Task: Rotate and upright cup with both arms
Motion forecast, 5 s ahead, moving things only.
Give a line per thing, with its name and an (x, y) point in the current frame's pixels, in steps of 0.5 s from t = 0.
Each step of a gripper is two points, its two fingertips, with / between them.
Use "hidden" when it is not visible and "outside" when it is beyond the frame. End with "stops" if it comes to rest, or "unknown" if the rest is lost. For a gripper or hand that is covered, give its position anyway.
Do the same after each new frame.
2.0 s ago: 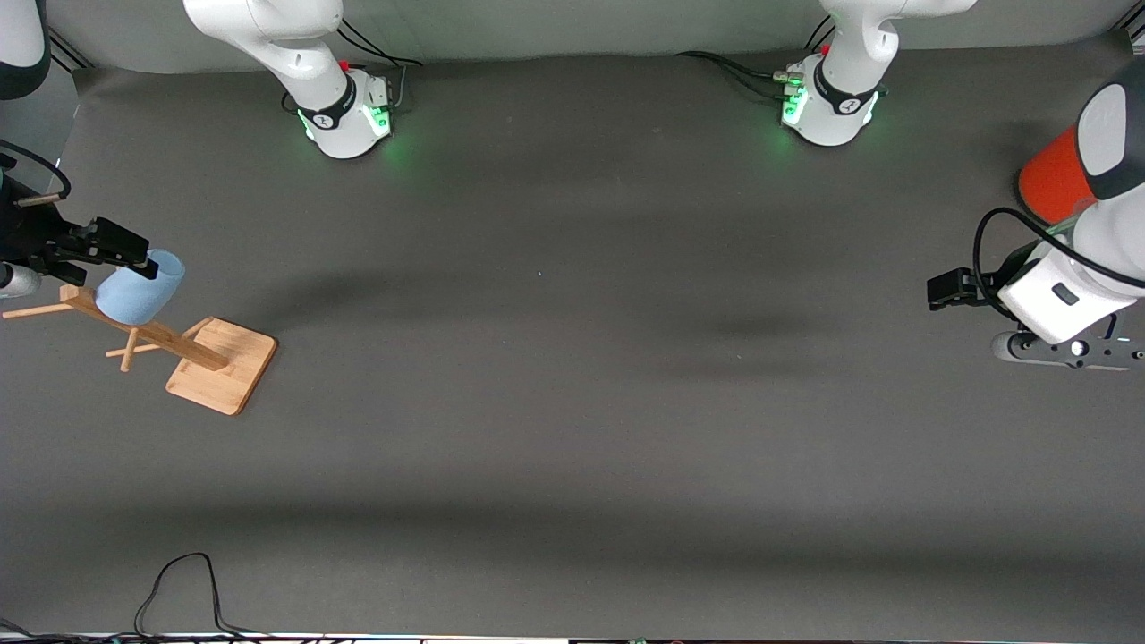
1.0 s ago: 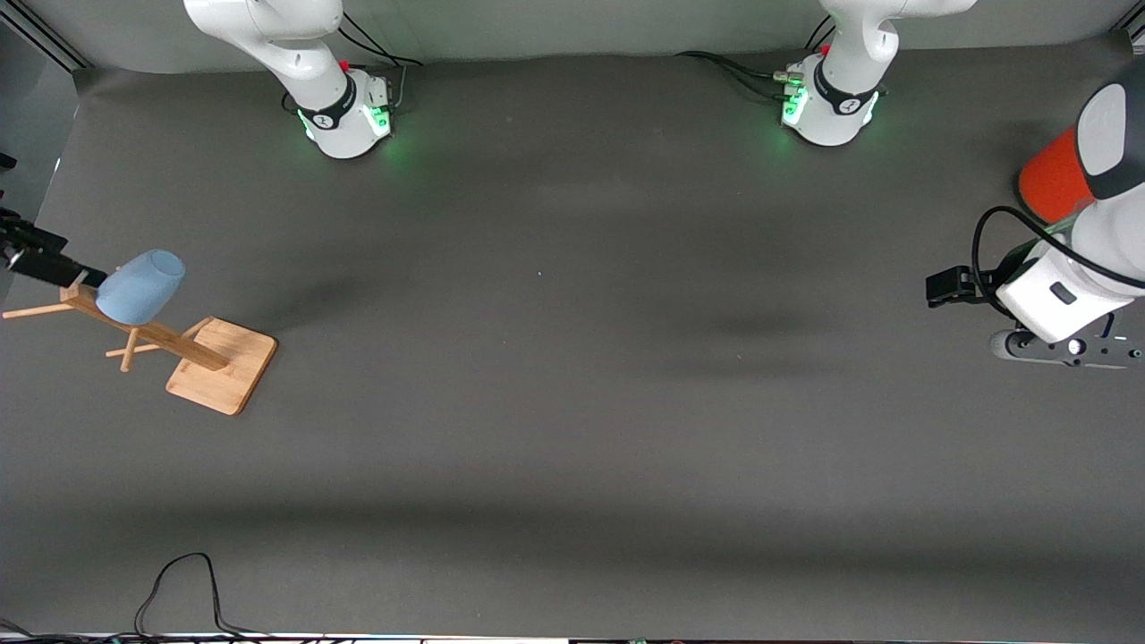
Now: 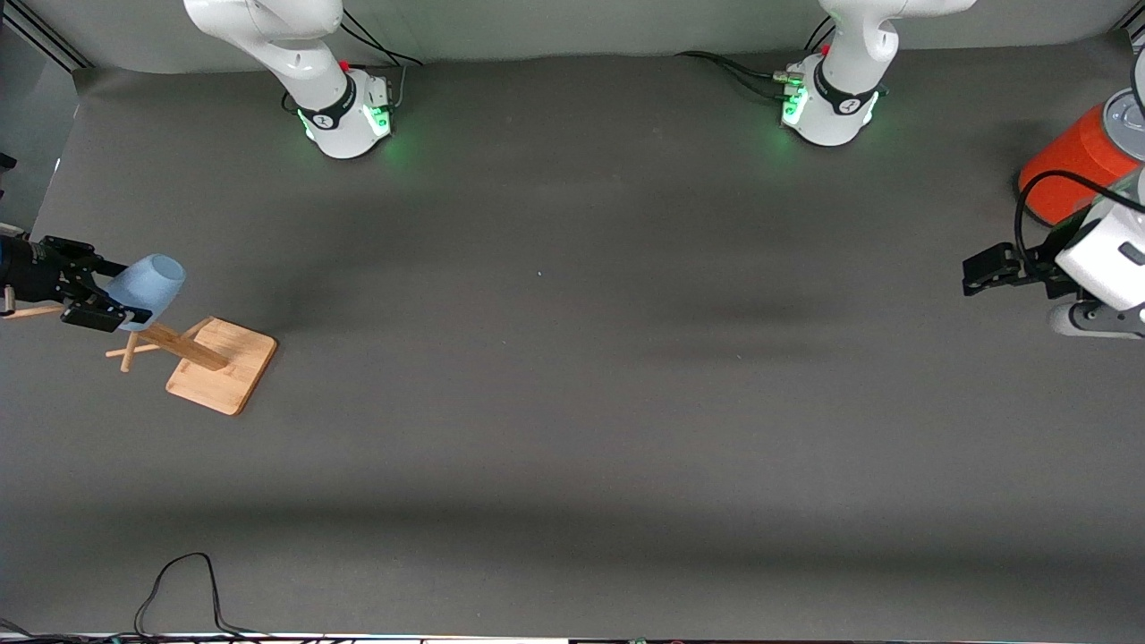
blue cup: (143, 292) (145, 289) (142, 284) (197, 281) (283, 278) (392, 276) (504, 283) (563, 291) (572, 301) stops
robot's left gripper: (968, 290)/(1045, 293) (970, 277)/(1046, 278) (966, 273)/(1042, 273) (963, 273)/(1038, 273) (961, 272)/(1036, 273) (958, 272)/(1033, 273) (956, 272)/(1031, 273) (954, 272)/(1028, 273) (950, 271)/(1024, 273) (941, 270)/(1016, 273) (852, 273)/(926, 273)
robot's right gripper: (129, 275)/(148, 315) (136, 275)/(153, 314) (138, 275)/(153, 310) (134, 260)/(147, 298) (196, 257)/(212, 300) (376, 263)/(393, 309) (506, 273)/(521, 316) (561, 278)/(573, 314) (560, 281)/(575, 319) (532, 295)/(561, 333) (365, 323)/(413, 356)

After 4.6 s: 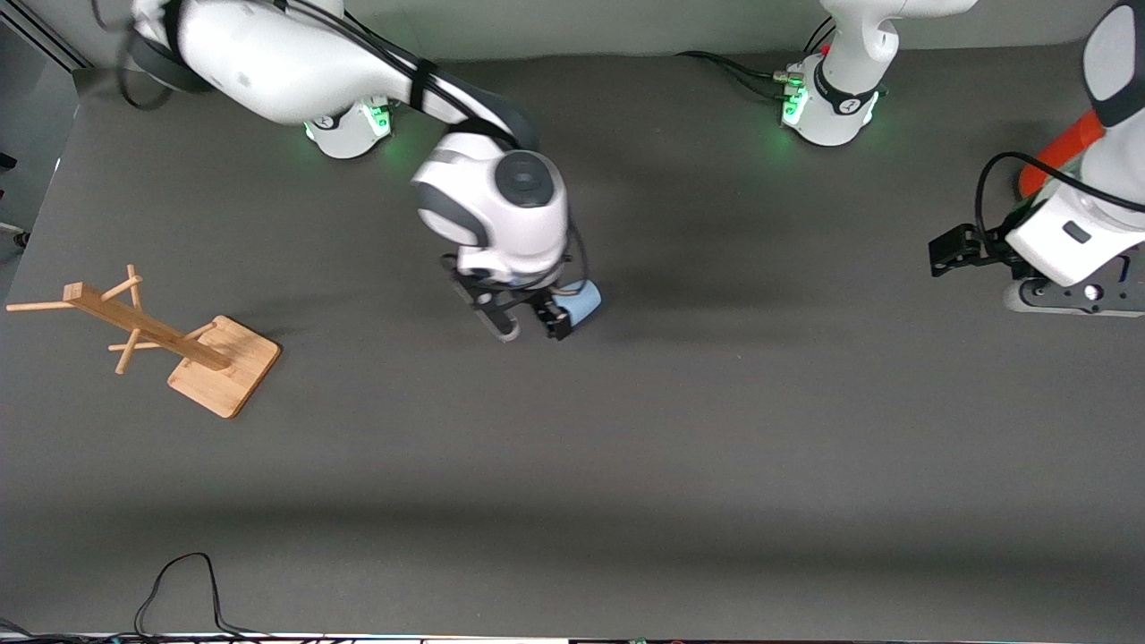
blue cup: (572, 306) (572, 308) (571, 311) (571, 311) (571, 311) (571, 313) (570, 316) (566, 319) (588, 335) (609, 355) (605, 362)
robot's left gripper: (936, 270)/(1010, 273) (826, 276)/(899, 276) (645, 315)/(710, 308) (552, 357)/(608, 351) (551, 346)/(600, 345) (557, 329)/(600, 331) (578, 318)/(595, 322) (593, 312)/(597, 313) (611, 336)/(616, 338) (629, 369)/(634, 370) (619, 374)/(624, 376)
robot's right gripper: (517, 296)/(551, 333) (323, 326)/(373, 355) (126, 302)/(190, 310) (71, 277)/(135, 284) (60, 282)/(125, 286) (49, 283)/(114, 285) (50, 284)/(115, 286) (41, 290)/(107, 292) (34, 288)/(100, 292) (21, 282)/(86, 287) (9, 280)/(77, 286)

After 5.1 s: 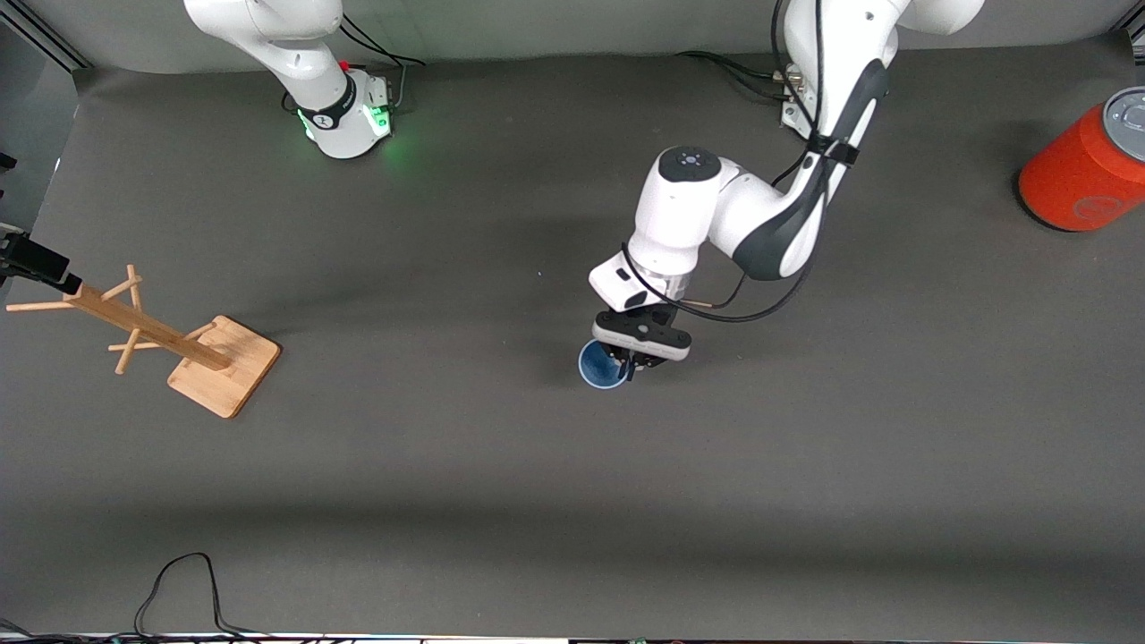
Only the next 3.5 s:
robot's left gripper: (620, 375)/(625, 376) (627, 375)/(632, 375) (614, 366)/(619, 367) (594, 366)/(631, 371) (600, 371)/(655, 377) (635, 356)/(698, 363) (792, 357)/(864, 363) (944, 300)/(1022, 301)
robot's right gripper: (5, 281)/(74, 288) (11, 277)/(80, 283) (31, 275)/(100, 277) (34, 275)/(103, 277) (28, 278)/(98, 281) (27, 274)/(98, 276) (51, 275)/(122, 275) (95, 264)/(165, 261)

